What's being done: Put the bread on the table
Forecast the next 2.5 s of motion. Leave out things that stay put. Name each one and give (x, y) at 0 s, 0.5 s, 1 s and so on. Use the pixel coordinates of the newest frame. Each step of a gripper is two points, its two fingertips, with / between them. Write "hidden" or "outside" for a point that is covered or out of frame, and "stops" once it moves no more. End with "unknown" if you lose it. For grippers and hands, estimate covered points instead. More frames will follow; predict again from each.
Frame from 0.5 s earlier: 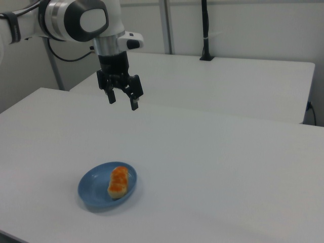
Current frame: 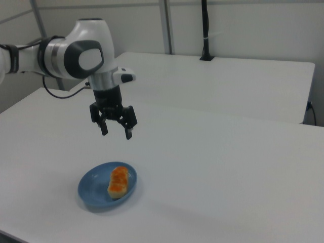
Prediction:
golden bread roll: (118, 182) (119, 182) (120, 182) (125, 175) (131, 163) (137, 152)
gripper: (129, 138)/(106, 135) (127, 166)/(105, 166) (132, 181)/(111, 182) (129, 164)/(120, 164) (138, 135)/(127, 134) (146, 143)/(130, 141)

